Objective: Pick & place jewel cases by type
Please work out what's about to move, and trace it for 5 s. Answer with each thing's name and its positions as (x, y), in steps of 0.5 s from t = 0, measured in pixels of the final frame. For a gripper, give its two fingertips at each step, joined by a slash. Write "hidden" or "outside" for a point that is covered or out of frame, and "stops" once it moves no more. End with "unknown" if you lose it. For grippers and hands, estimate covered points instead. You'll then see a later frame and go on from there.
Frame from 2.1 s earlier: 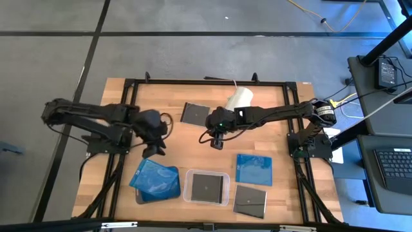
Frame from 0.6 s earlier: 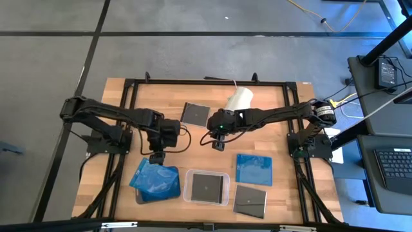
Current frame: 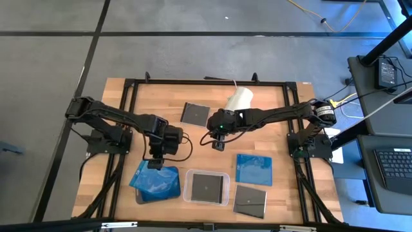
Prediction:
translucent blue disc case: (153, 179) (153, 179) (151, 178) (157, 171) (163, 169) (164, 172) stops
translucent blue disc case: (158, 184) (158, 184) (157, 184) (159, 182) (162, 179) stops
dark gray plastic tray: (158, 186) (158, 186) (156, 185) (158, 183) (161, 180) stops
robot's left gripper: (161, 164)/(159, 170) (160, 167)/(159, 170) (158, 168)/(158, 170) (161, 157)/(161, 159) (159, 159)/(160, 161) (160, 164)/(160, 167) (160, 164)/(161, 169) (167, 141)/(170, 149) (190, 128)/(191, 136) (203, 125)/(202, 132) (200, 128)/(200, 135)
robot's right gripper: (209, 134)/(210, 130) (209, 134)/(210, 130) (209, 134)/(210, 130) (209, 134)/(210, 131) (210, 135)/(211, 131) (210, 135)/(211, 131) (211, 135)/(212, 131) (218, 137)/(218, 133) (235, 150)/(236, 146) (241, 158)/(241, 154) (238, 162)/(238, 158)

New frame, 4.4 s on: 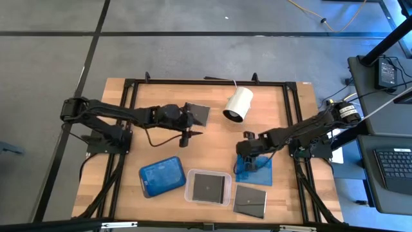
translucent blue disc case: (254, 169) (251, 169) (248, 168) (234, 155) (221, 142) (219, 141) stops
robot's left gripper: (203, 125)/(203, 133) (200, 128)/(200, 136) (200, 128)/(200, 135) (201, 131)/(200, 138) (200, 132)/(200, 139) (199, 133)/(199, 140) (199, 133)/(198, 140) (198, 131)/(198, 138) (198, 136)/(197, 143) stops
robot's right gripper: (240, 157)/(240, 154) (239, 162)/(238, 158) (234, 160)/(234, 157) (222, 146)/(222, 142) (209, 133)/(210, 129) (204, 129)/(205, 125) (218, 135)/(219, 131) (214, 135)/(216, 132) (222, 137)/(223, 134) (231, 136)/(233, 132) (231, 134)/(236, 128)

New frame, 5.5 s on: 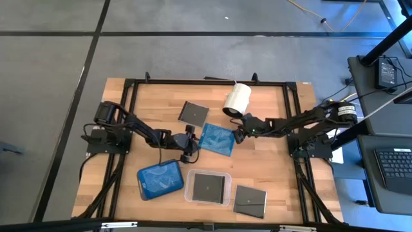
translucent blue disc case: (216, 140) (216, 140) (216, 144) (217, 146) (218, 147) (217, 149) (215, 149) (211, 150) (209, 150) stops
robot's left gripper: (202, 141)/(201, 148) (202, 141)/(201, 148) (202, 141)/(201, 148) (202, 141)/(201, 148) (202, 141)/(201, 148) (201, 143)/(200, 150) (201, 141)/(199, 148) (201, 132)/(201, 137) (202, 130)/(202, 135) (201, 123)/(201, 128) (204, 119)/(204, 125)
robot's right gripper: (232, 132)/(238, 127) (229, 137)/(235, 133) (228, 144)/(232, 141) (226, 149)/(230, 147) (227, 150)/(229, 148) (227, 150)/(228, 148) (225, 149)/(226, 148) (222, 149)/(222, 147) (219, 148)/(219, 145) stops

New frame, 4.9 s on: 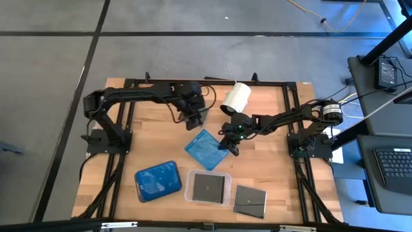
translucent blue disc case: (207, 150) (207, 150) (207, 150) (207, 150) (206, 150) (205, 141) (194, 134) (184, 144) (175, 157) (167, 170) (161, 177)
robot's left gripper: (201, 118)/(202, 124) (208, 123)/(208, 128) (208, 129)/(207, 134) (207, 134)/(207, 139) (207, 137)/(206, 138) (203, 130)/(203, 132) (188, 125)/(188, 126) (164, 132)/(164, 133) (158, 149)/(157, 150) (151, 163)/(150, 164) (145, 175)/(144, 176)
robot's right gripper: (218, 149)/(218, 147) (218, 149)/(218, 147) (218, 149)/(218, 147) (218, 149)/(218, 146) (218, 150)/(218, 147) (219, 142)/(219, 139) (225, 135)/(225, 132) (224, 131)/(225, 127) (224, 130)/(225, 127) stops

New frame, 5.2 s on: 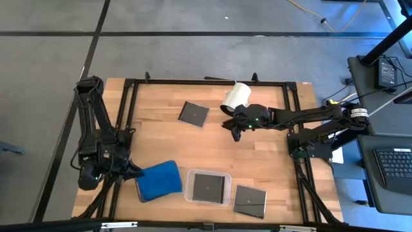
translucent blue disc case: (159, 179) (157, 173) (157, 169) (157, 166) (157, 167) (156, 169) (155, 169) (155, 170) (155, 173) stops
robot's left gripper: (145, 173)/(145, 174) (142, 168)/(142, 169) (142, 165)/(142, 166) (143, 158)/(143, 160) (142, 159)/(142, 162) (142, 157)/(143, 162) (148, 146)/(149, 151) (150, 150)/(153, 154) (144, 154)/(147, 158) (143, 157)/(147, 161) (147, 152)/(150, 155)

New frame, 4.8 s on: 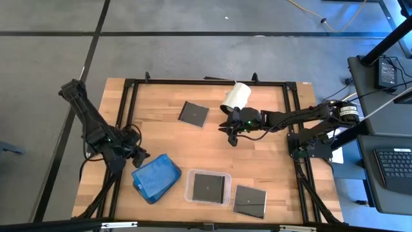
robot's left gripper: (147, 152)/(150, 155) (148, 155)/(151, 159) (148, 163)/(151, 166) (147, 166)/(149, 167) (149, 165)/(149, 165) (150, 158)/(150, 158) (149, 154)/(152, 159) (148, 158)/(153, 163) (152, 161)/(156, 165) (153, 164)/(155, 166) (154, 164)/(155, 165)

